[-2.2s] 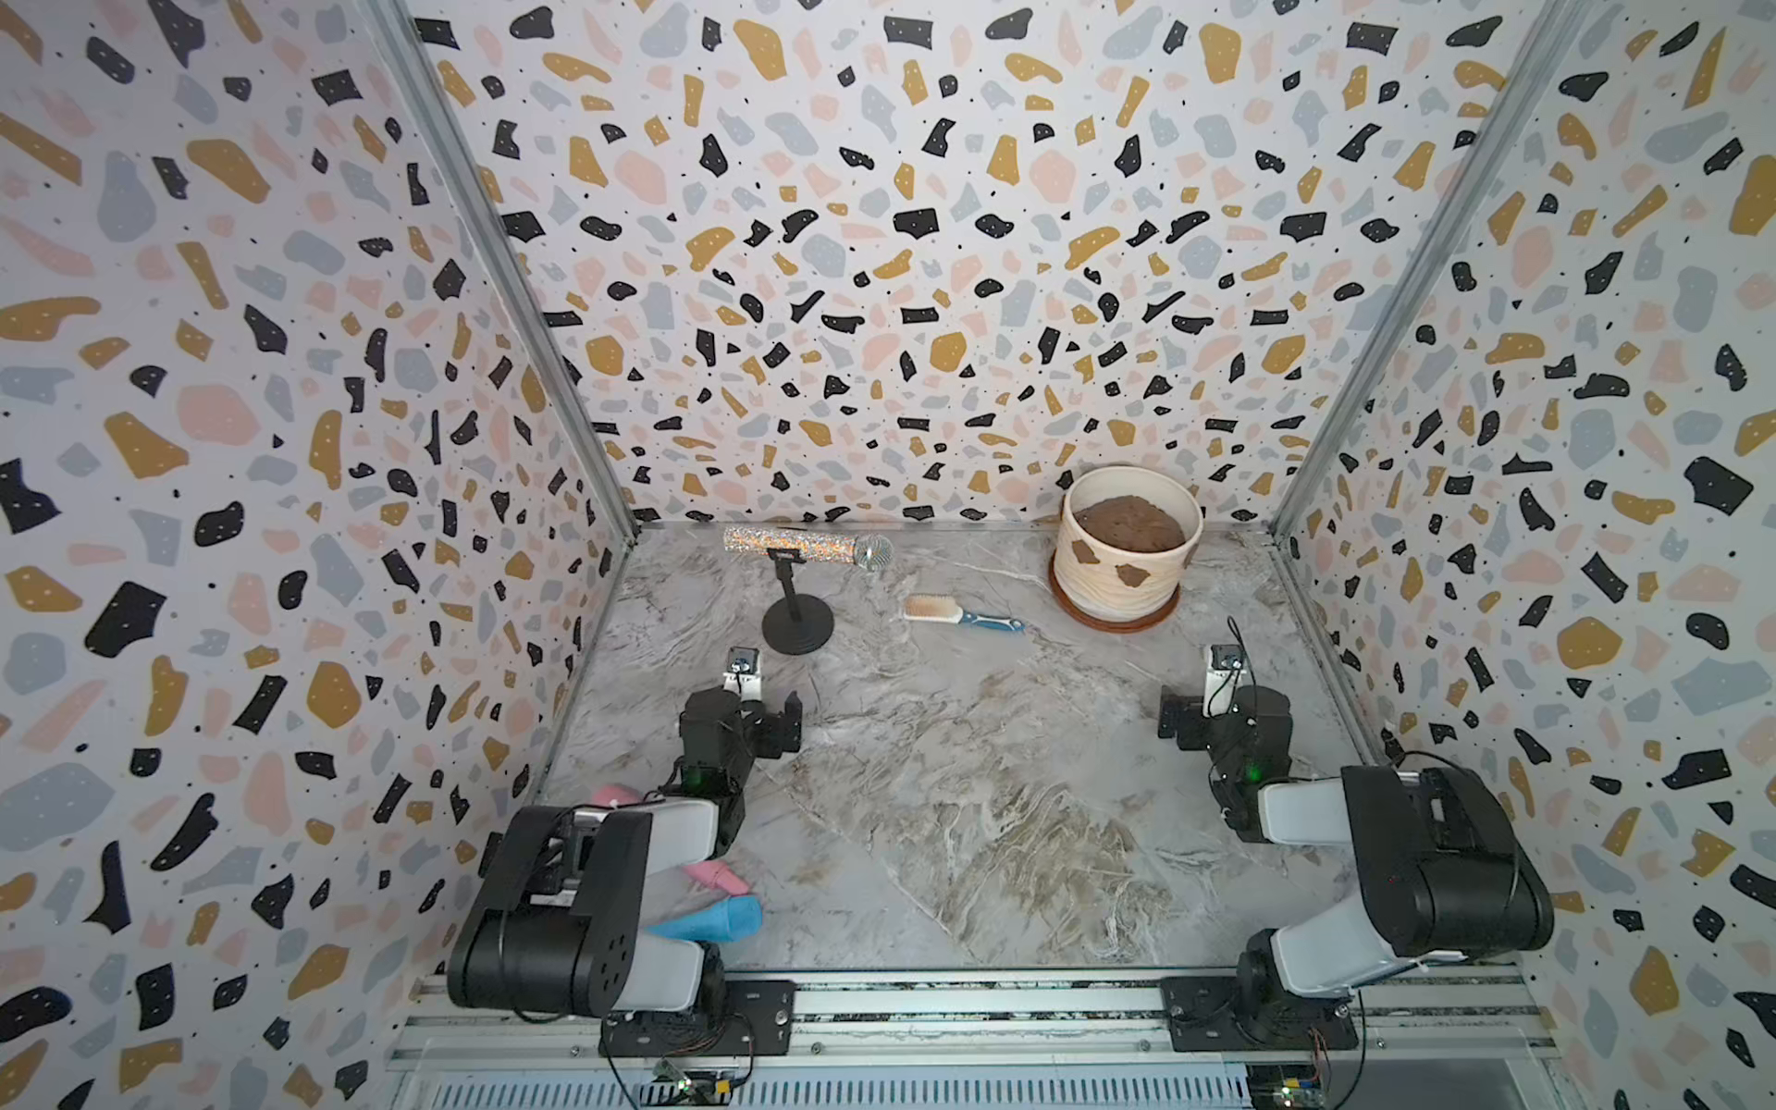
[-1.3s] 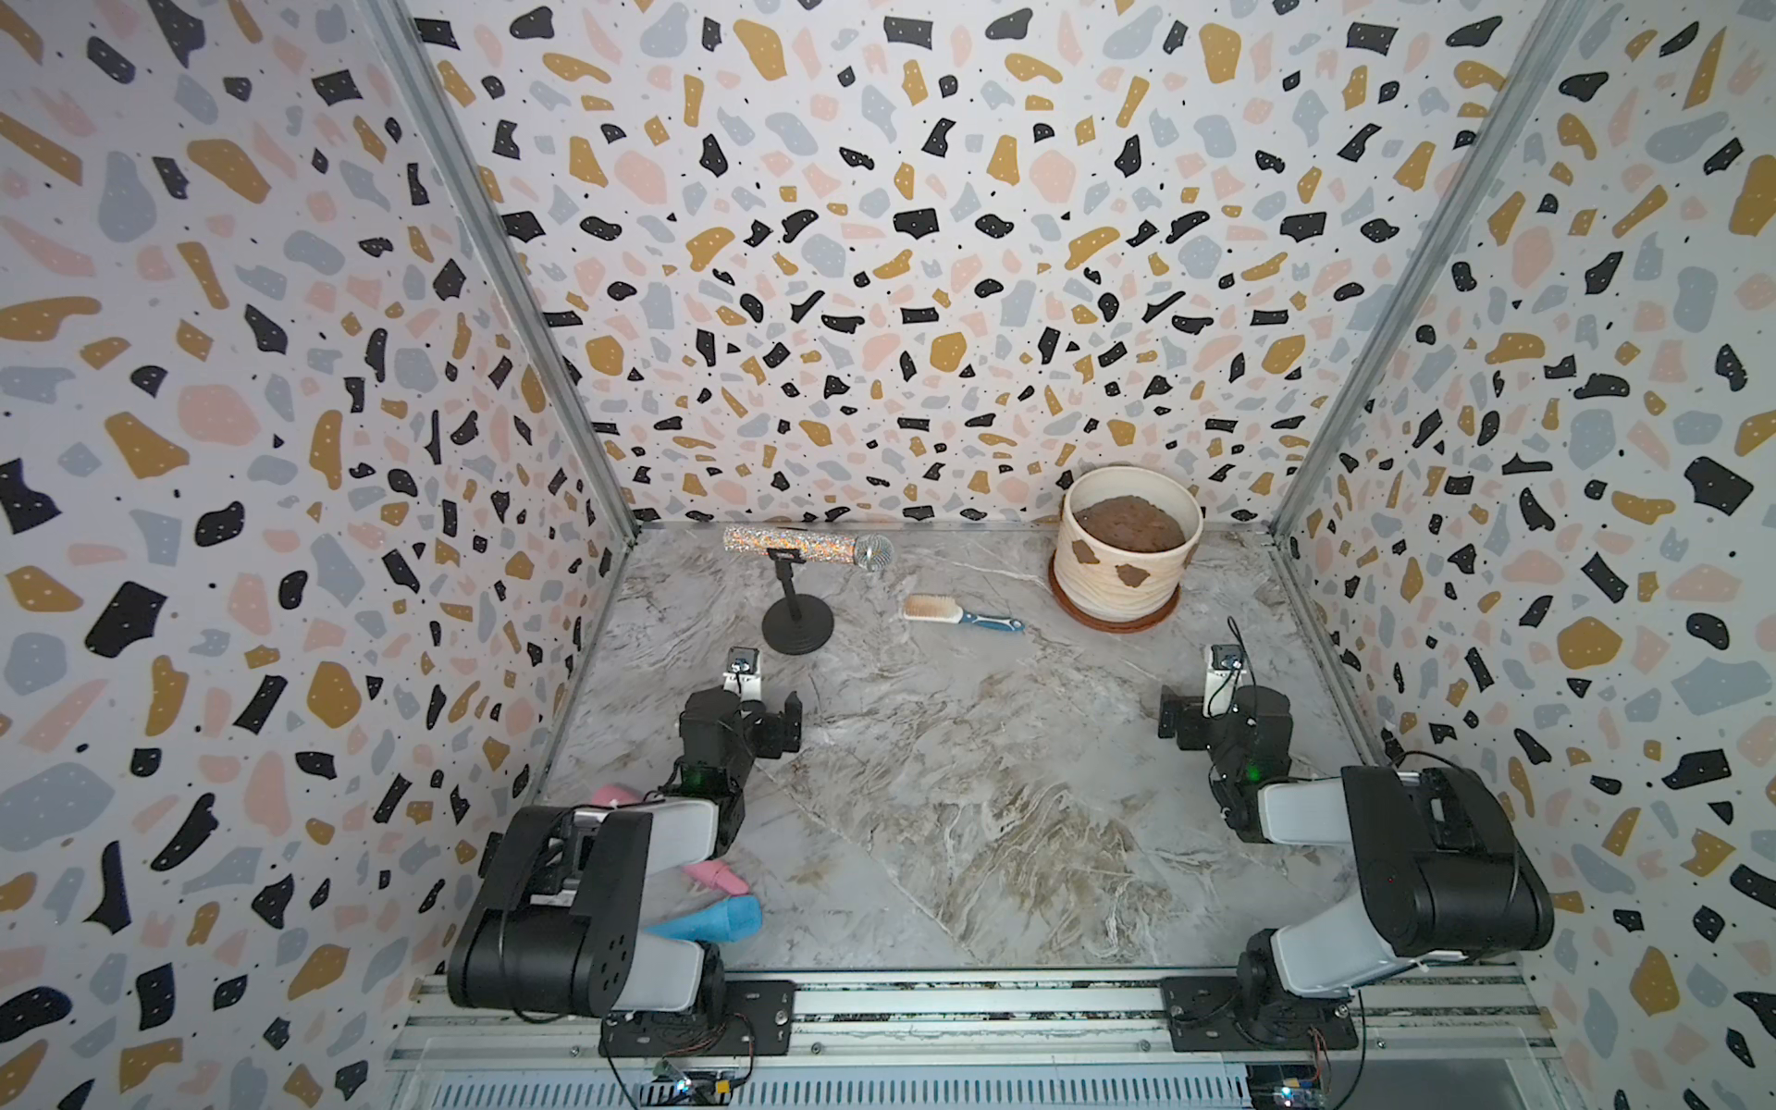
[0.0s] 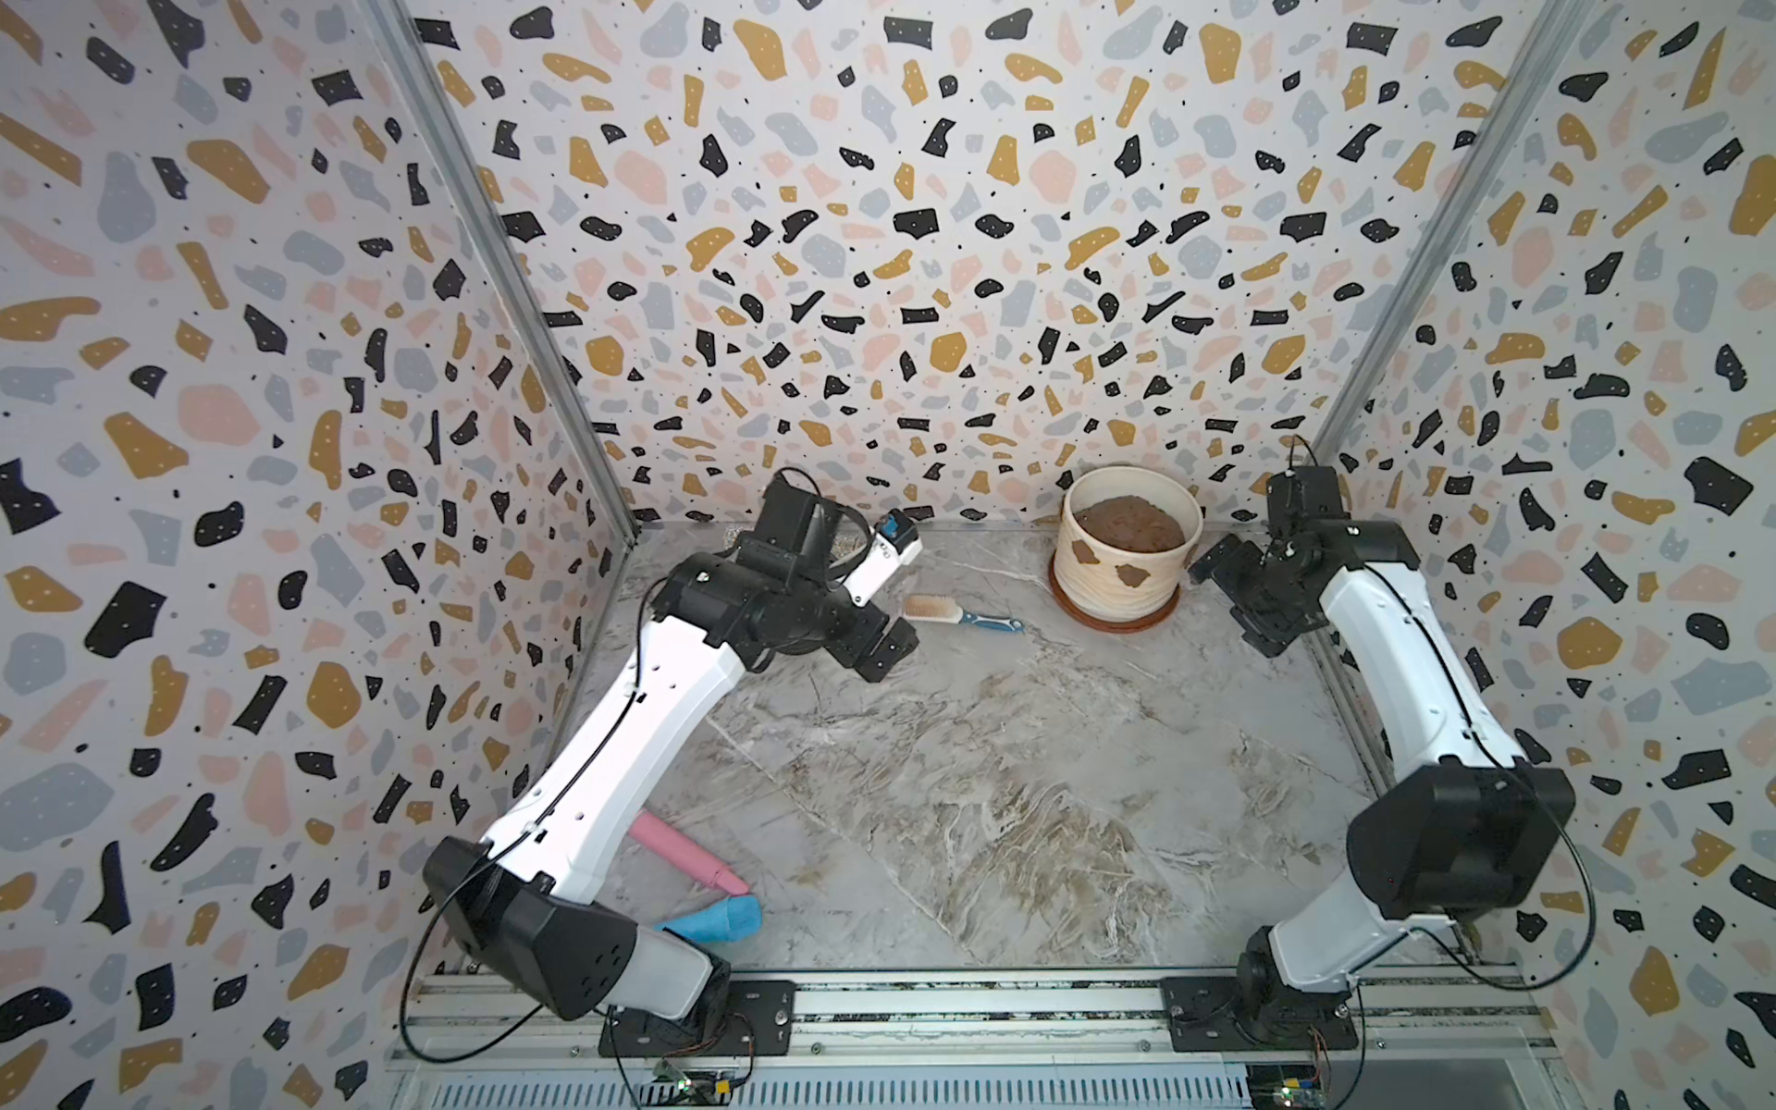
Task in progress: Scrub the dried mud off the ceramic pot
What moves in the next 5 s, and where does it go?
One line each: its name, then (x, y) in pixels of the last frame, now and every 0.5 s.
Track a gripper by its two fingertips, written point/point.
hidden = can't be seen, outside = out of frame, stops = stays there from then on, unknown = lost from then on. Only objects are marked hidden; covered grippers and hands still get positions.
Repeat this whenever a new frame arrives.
cream ceramic pot with soil: (1127, 544) (1127, 544) (1126, 544) (1124, 544) (1125, 569) (1147, 615) (1161, 667) (1111, 699) (1038, 726) (948, 746) (932, 746)
terracotta saucer: (1113, 586) (1113, 586) (1113, 586) (1113, 586) (1117, 602) (1134, 646) (1144, 699) (1096, 733) (1026, 760) (940, 783) (927, 783)
dried mud patch: (1085, 552) (1085, 552) (1085, 553) (1085, 555) (1068, 567) (1087, 617) (1097, 678) (1059, 731) (999, 779) (920, 811) (905, 813)
dried mud patch: (1132, 574) (1132, 574) (1133, 576) (1135, 577) (1116, 601) (1141, 653) (1164, 719) (1136, 758) (1086, 785) (1006, 798) (991, 802)
robot's left gripper: (859, 592)/(914, 645) (916, 624)/(963, 681) (910, 636)/(955, 694) (911, 640)/(955, 699) (912, 641)/(956, 701) (916, 652)/(957, 712) (927, 667)/(961, 728) (937, 651)/(964, 717) (824, 666)/(867, 720) (777, 678)/(830, 723) (761, 682)/(817, 724)
robot's right gripper: (1197, 580)/(1247, 634) (1173, 547)/(1212, 588) (1156, 552)/(1179, 579) (1159, 556)/(1172, 571) (1192, 580)/(1200, 587) (1217, 628)/(1225, 633) (1241, 687)/(1249, 691) (1225, 717)/(1234, 721) (1116, 705)/(1124, 705) (1012, 710)/(1020, 709) (1009, 681)/(1041, 680)

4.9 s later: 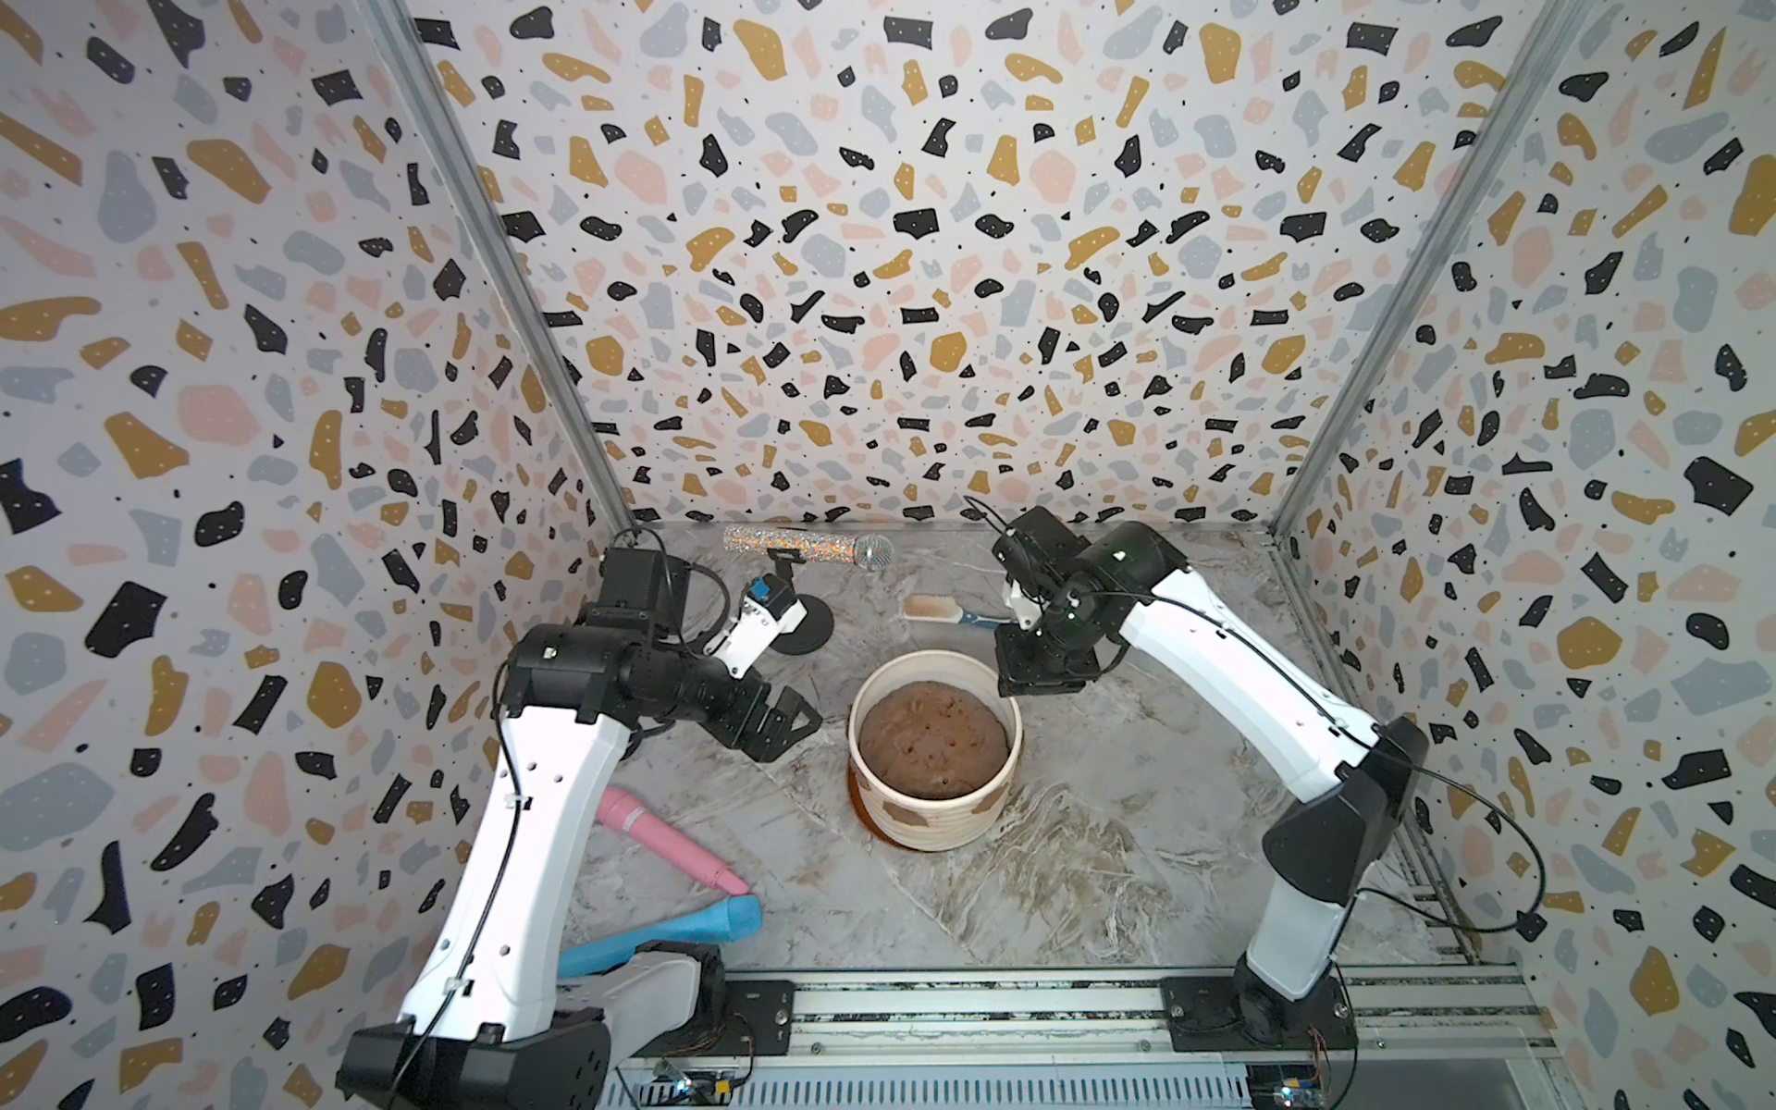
scrub brush with blue handle: (960, 613) (960, 613) (960, 613) (960, 611) (1002, 636) (1069, 671) (1078, 644) (1022, 626) (920, 664) (907, 663) (913, 680)
robot's left gripper: (761, 680)/(817, 723) (755, 697)/(812, 738) (750, 702)/(807, 742) (752, 701)/(809, 739) (752, 701)/(810, 738) (755, 703)/(813, 740) (794, 660)/(843, 692) (863, 608)/(885, 595) (871, 625)/(891, 606) (872, 623)/(879, 617) (872, 635)/(876, 633)
robot's right gripper: (1000, 691)/(1030, 690) (1040, 623)/(1091, 619) (984, 621)/(1027, 615) (964, 623)/(994, 603) (1009, 649)/(1018, 641) (1097, 729)/(1109, 723) (1102, 680)/(1117, 674) (1030, 667)/(1042, 654) (936, 701)/(945, 683) (934, 688)/(944, 670) (937, 747)/(975, 668)

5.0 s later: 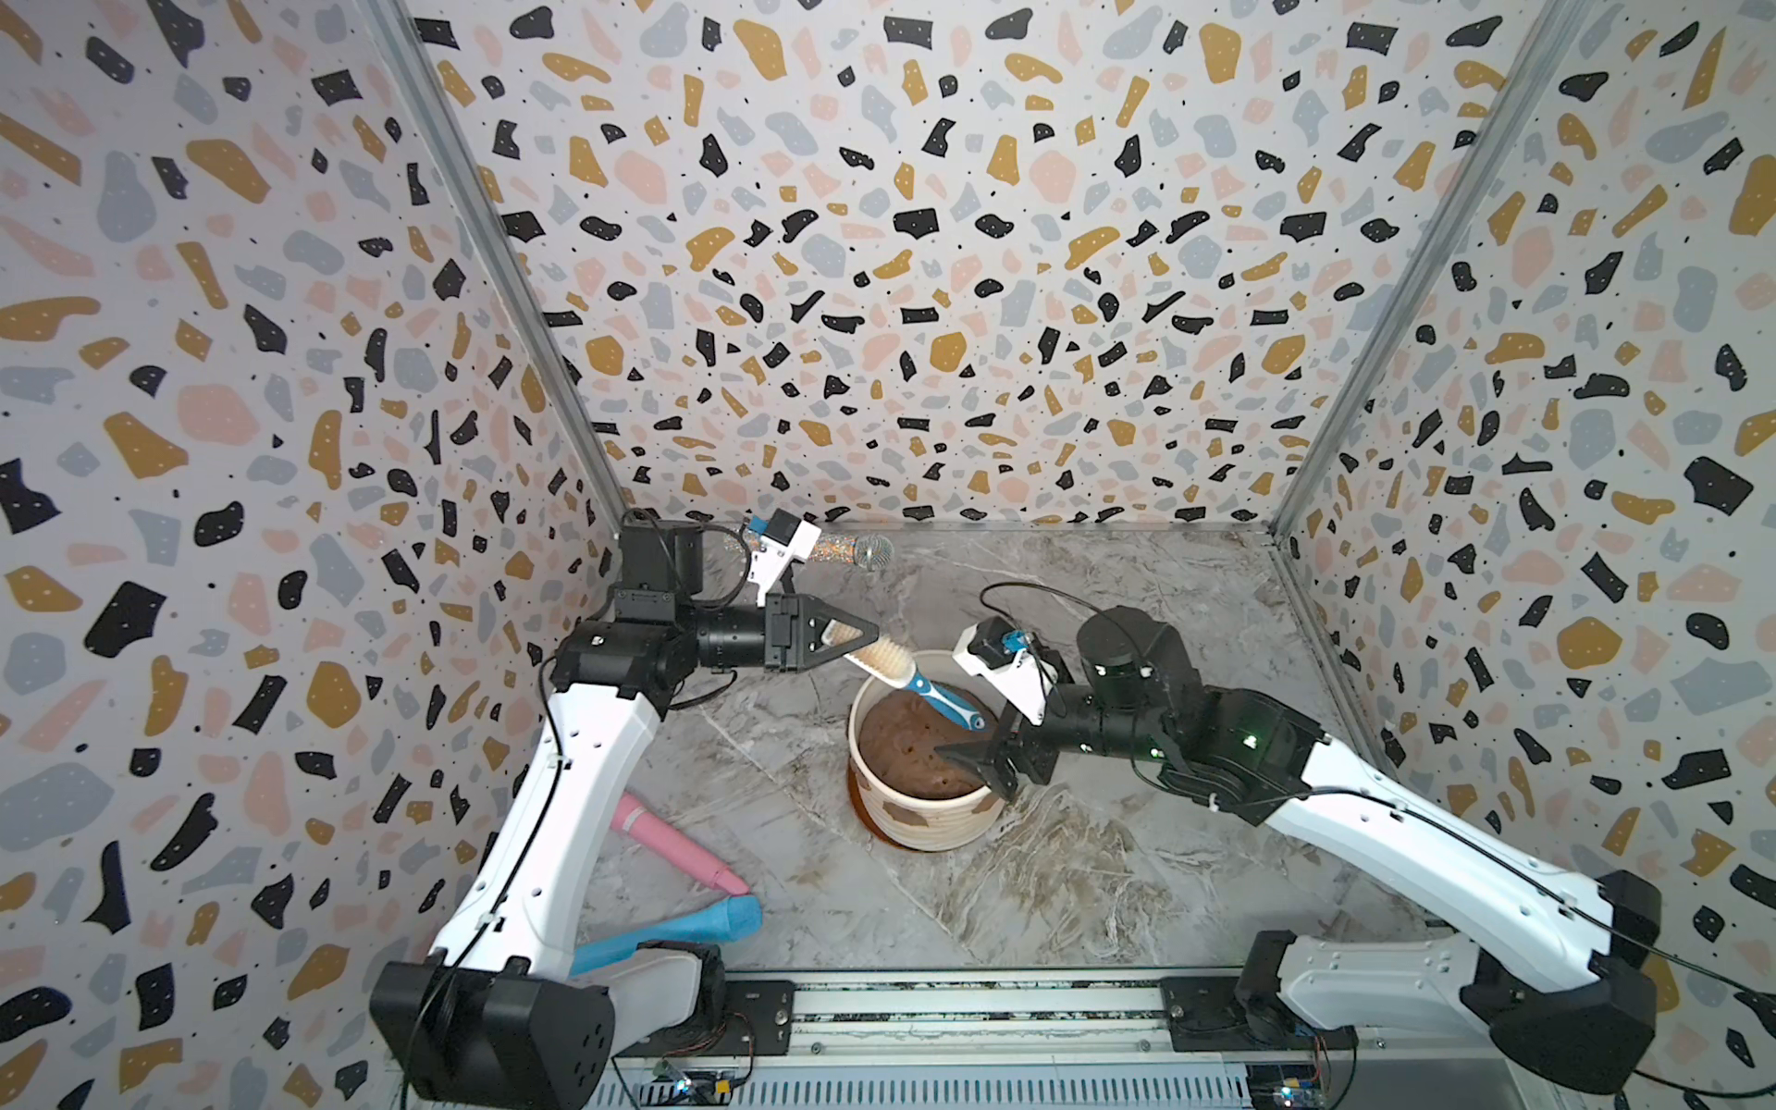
scrub brush with blue handle: (913, 680) (913, 713) (918, 713) (899, 698) (874, 678) (870, 677) (872, 683) (874, 697) (874, 699) (895, 688) (876, 678)
robot's left gripper: (872, 635)/(876, 633) (874, 665)/(872, 667) (872, 669)/(867, 674) (844, 637)/(853, 618) (835, 653)/(853, 627) (844, 642)/(850, 630) (849, 644)/(851, 641) (851, 655)/(851, 656) (851, 655)/(851, 657) (838, 637)/(845, 629) (826, 651)/(845, 630)
robot's right gripper: (937, 747)/(975, 668) (946, 780)/(957, 729) (921, 757)/(922, 751) (944, 712)/(950, 703) (901, 685)/(907, 676) (879, 685)/(887, 676) (930, 685)/(969, 644) (874, 710)/(884, 701) (864, 719)/(867, 715) (914, 718)/(924, 703) (884, 700)/(895, 683)

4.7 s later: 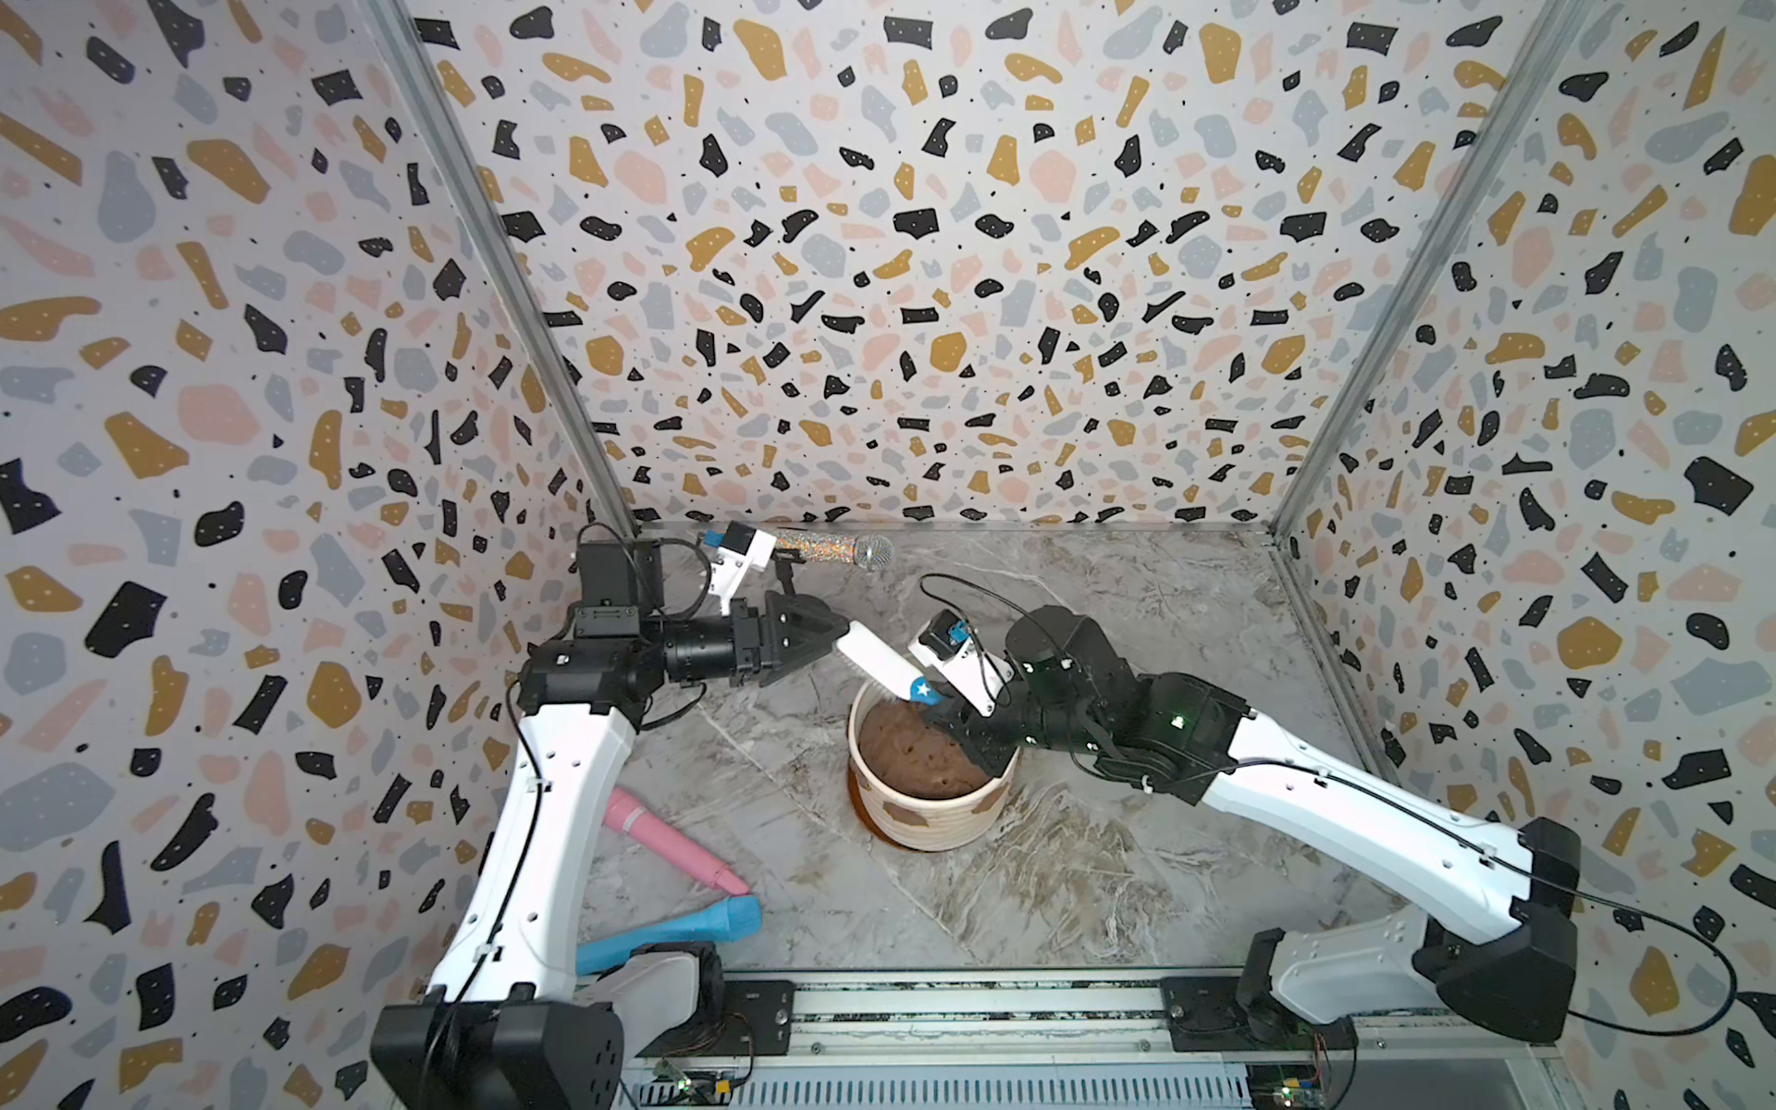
scrub brush with blue handle: (905, 680) (857, 677) (857, 674) (863, 688) (894, 729) (966, 829) (975, 860) (977, 852) (1009, 861) (1056, 864) (1046, 825)
dried mud patch: (905, 813) (905, 813) (905, 813) (905, 813) (905, 813) (905, 813) (901, 813) (869, 817) (818, 822) (777, 827) (777, 827)
robot's left gripper: (829, 642)/(846, 625) (831, 646)/(841, 635) (836, 637)/(840, 631) (840, 642)/(843, 639) (837, 645)/(844, 642) (795, 644)/(816, 643) (715, 683)/(778, 697) (699, 691)/(766, 707) (711, 693)/(775, 711) (804, 700)/(828, 776) (856, 731)/(856, 815)
robot's right gripper: (922, 714)/(933, 697) (861, 692)/(873, 675) (868, 718)/(909, 667) (841, 688)/(850, 691) (856, 713)/(858, 713) (962, 852)/(965, 844) (984, 872)/(986, 862) (936, 840)/(941, 832) (973, 873)/(979, 865) (1066, 867)/(1067, 856) (1066, 835)/(1063, 826)

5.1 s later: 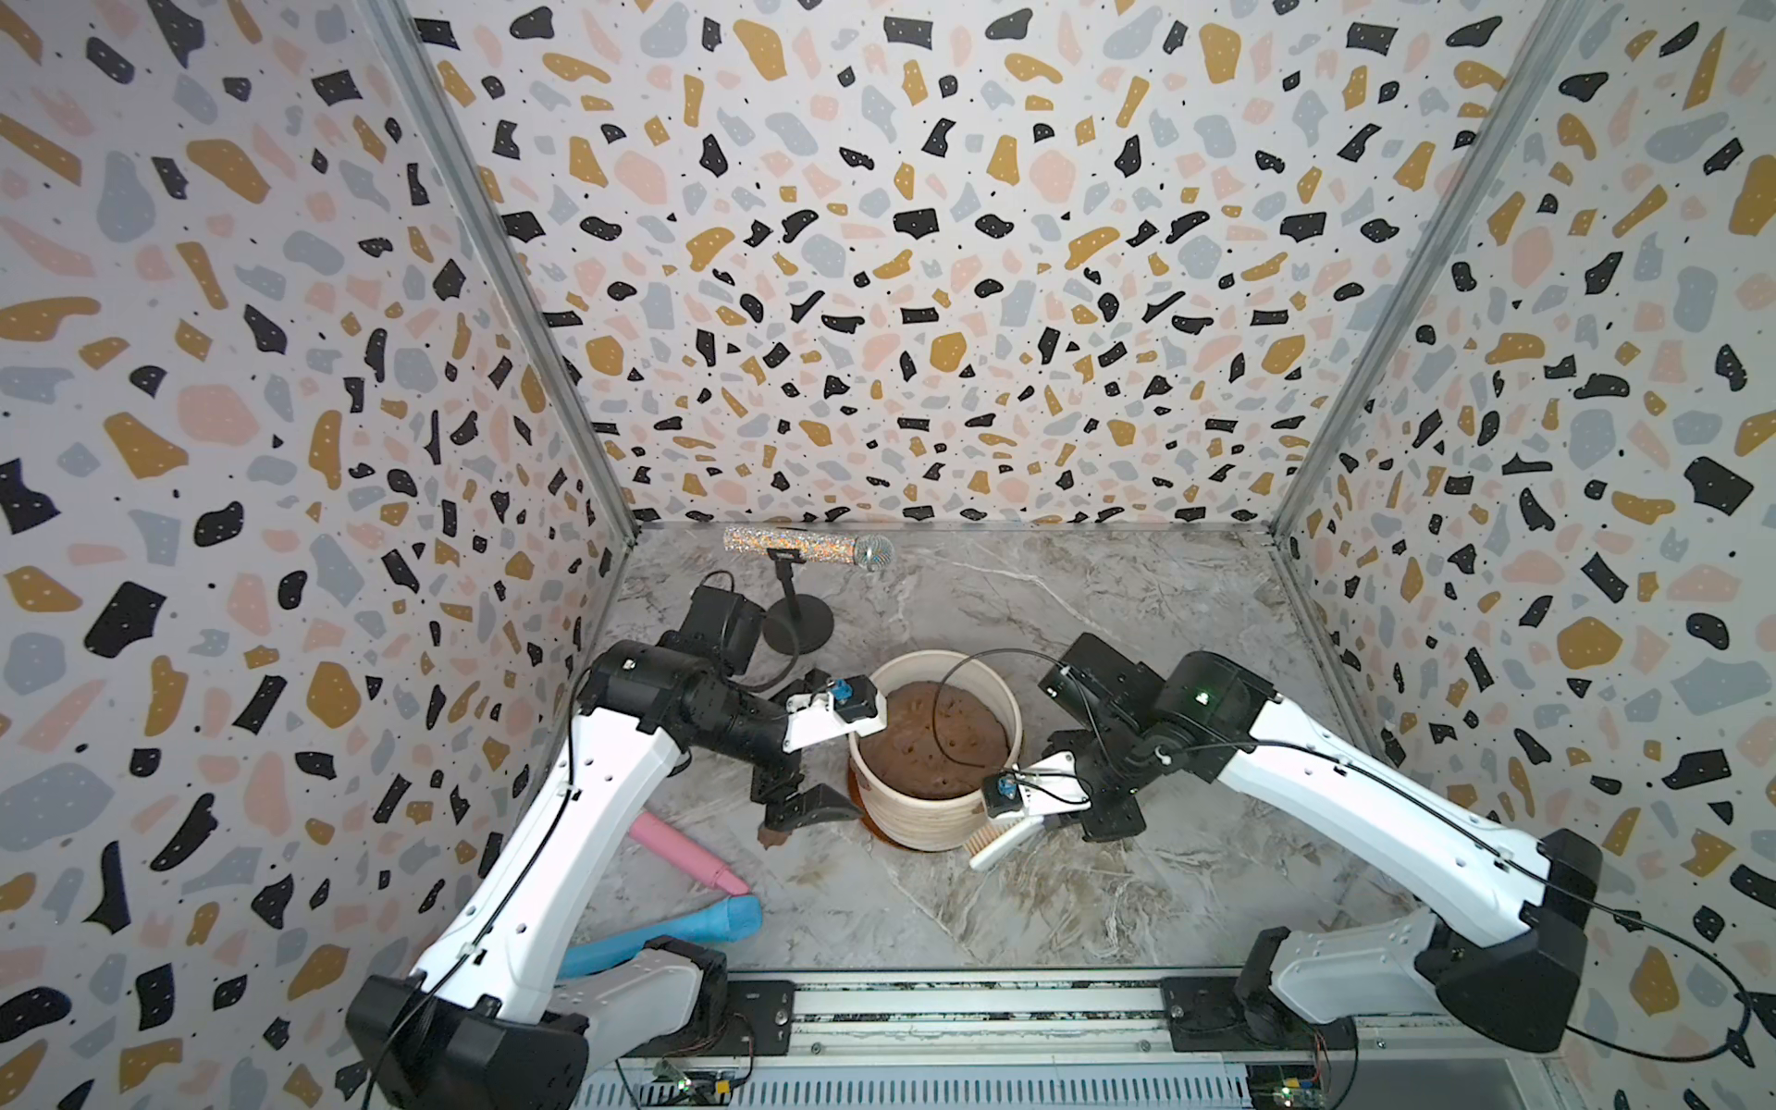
scrub brush with blue handle: (1038, 816) (1035, 794) (1085, 802) (1049, 816) (1077, 816) (1102, 835) (1085, 813) (1118, 810) (1138, 774) (1106, 788) (1092, 731)
dried mud patch: (991, 802) hidden hidden hidden hidden hidden hidden hidden hidden hidden (1074, 755)
robot's left gripper: (858, 727)/(858, 811) (859, 741)/(856, 826) (908, 755)/(887, 842) (902, 758)/(884, 844) (908, 766)/(893, 840) (917, 770)/(901, 843) (925, 781)/(910, 843) (935, 784)/(915, 845) (960, 762)/(942, 826) (944, 768)/(928, 836) (939, 772)/(924, 841)
robot's right gripper: (1050, 826)/(1047, 817) (1049, 803)/(1046, 794) (1092, 815)/(1091, 806) (1047, 822)/(1047, 814) (1079, 824)/(1080, 816) (1099, 847)/(1100, 839) (1081, 819)/(1082, 812) (1115, 822)/(1117, 814) (1123, 778)/(1130, 775) (1090, 798)/(1095, 804) (1085, 737)/(1088, 744)

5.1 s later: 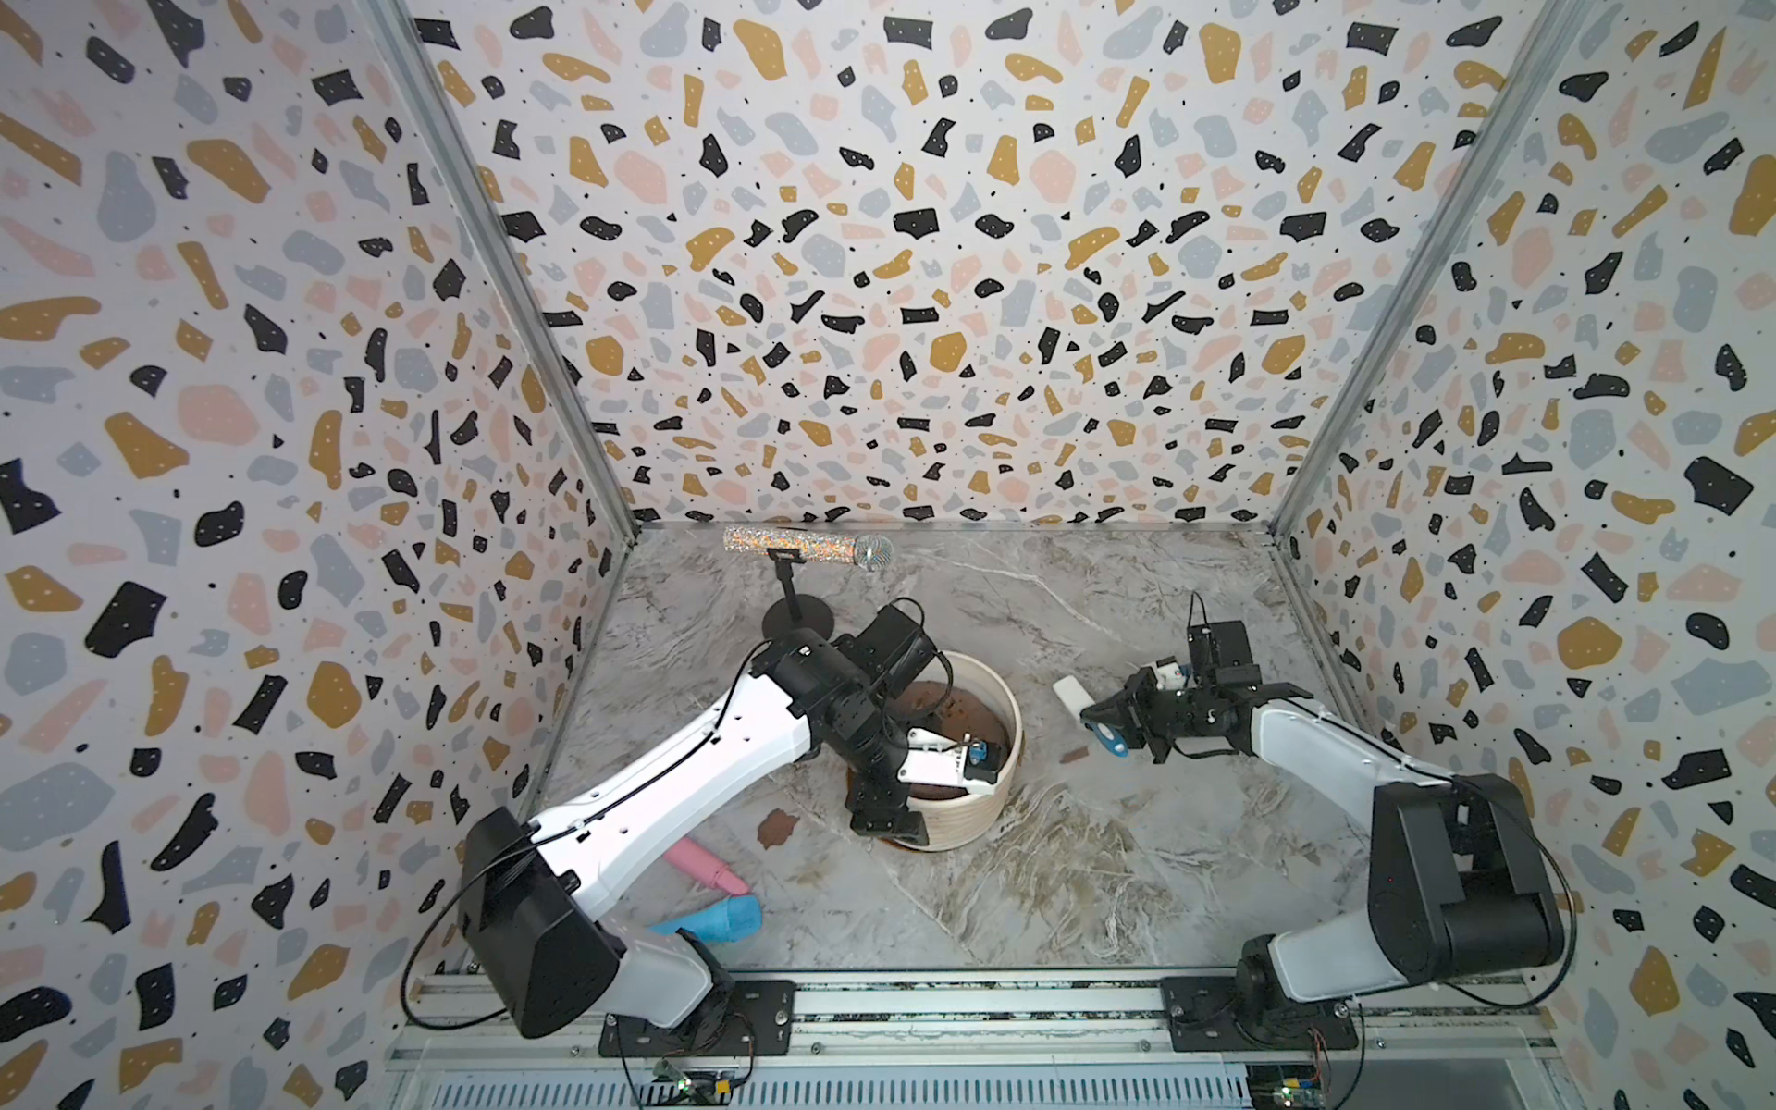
scrub brush with blue handle: (1091, 716) (1107, 666) (1141, 698) (1146, 711) (1136, 735) (1107, 791) (1063, 793) (1076, 789) (1119, 770) (1185, 710) (1203, 666)
robot's left gripper: (939, 773)/(924, 842) (941, 778)/(931, 837) (967, 795)/(959, 827) (958, 804)/(953, 821) (933, 795)/(926, 805) (919, 781)/(900, 803) (930, 789)/(915, 822) (937, 792)/(928, 821) (941, 791)/(928, 831) (994, 764)/(993, 817) (992, 768)/(999, 787)
robot's right gripper: (1084, 716)/(1087, 722) (1100, 666)/(1104, 671) (1135, 702)/(1141, 705) (1138, 715)/(1143, 718) (1137, 708)/(1143, 710) (1111, 823)/(1111, 815) (1065, 804)/(1063, 796) (1084, 800)/(1083, 792) (1117, 800)/(1116, 792) (1179, 705)/(1185, 699) (1199, 652)/(1207, 650)

